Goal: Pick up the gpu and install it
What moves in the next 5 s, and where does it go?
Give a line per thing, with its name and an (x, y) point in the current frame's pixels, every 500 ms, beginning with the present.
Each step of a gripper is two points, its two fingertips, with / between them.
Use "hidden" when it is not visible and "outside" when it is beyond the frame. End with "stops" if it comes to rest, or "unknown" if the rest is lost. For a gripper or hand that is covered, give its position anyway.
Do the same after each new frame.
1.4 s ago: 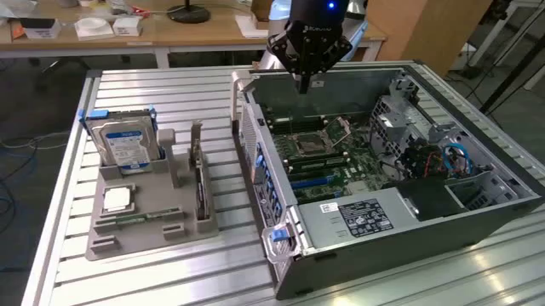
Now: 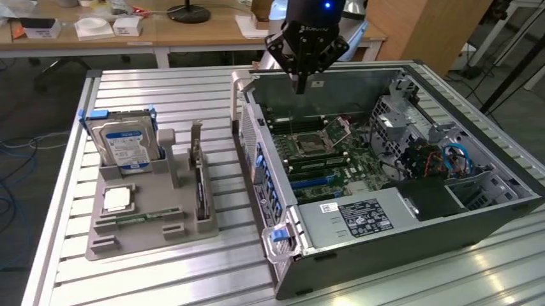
gripper: (297, 92)/(297, 92) (294, 92)/(293, 92) (282, 93)/(282, 93) (272, 94)/(272, 94) (264, 94)/(263, 94) (256, 95)/(255, 95) (248, 96)/(247, 96) (241, 96)/(240, 96) (235, 97)/(234, 97) (226, 98)/(225, 98) (220, 98)/(219, 98)

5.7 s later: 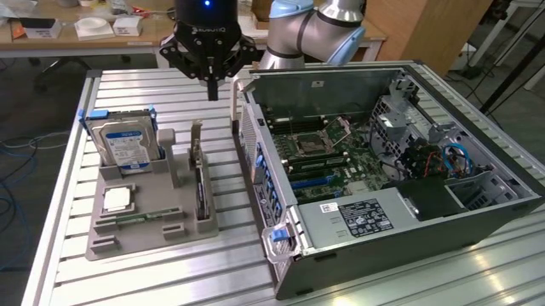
gripper: (212, 99)/(212, 99) (212, 99)/(212, 99) (210, 99)/(210, 99) (207, 99)/(207, 99) (207, 99)/(207, 99) (207, 99)/(206, 99) (202, 100)/(202, 100) stops

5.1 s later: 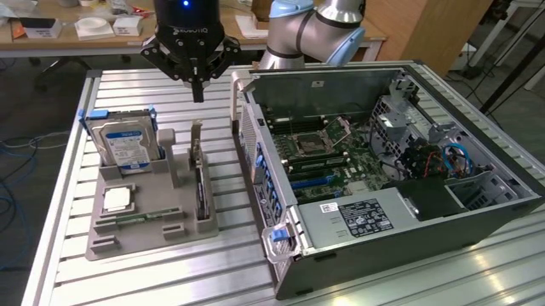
gripper: (199, 100)/(198, 100) (201, 100)/(196, 101) (207, 100)/(190, 101) (209, 100)/(187, 101) (209, 103)/(188, 104) (210, 108)/(189, 109) (211, 115)/(190, 116) (212, 123)/(191, 124) (213, 132)/(191, 133) (212, 137)/(191, 139) (212, 139)/(191, 141)

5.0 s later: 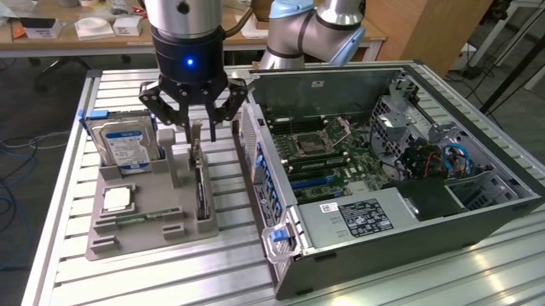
gripper: (212, 139)/(191, 141) (212, 139)/(190, 141) (214, 139)/(189, 141) (214, 142)/(189, 144) (215, 145)/(189, 147) (215, 147)/(190, 149) (215, 150)/(190, 152) (215, 153)/(190, 155) (215, 155)/(191, 158) (215, 158)/(190, 160) (215, 161)/(191, 164)

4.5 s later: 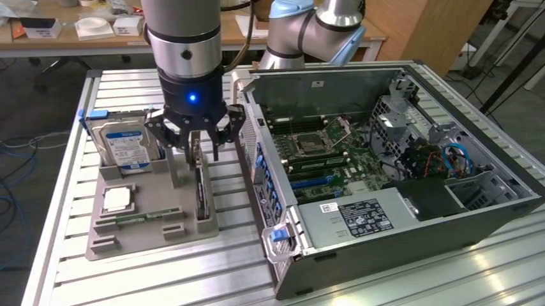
gripper: (215, 158)/(190, 160) (215, 161)/(191, 164) (215, 164)/(191, 166) (215, 167)/(191, 169) (215, 169)/(191, 171) (215, 171)/(192, 173) (215, 172)/(192, 174) (215, 172)/(192, 175) (214, 174)/(191, 177) (212, 177)/(189, 180) (211, 180)/(189, 183)

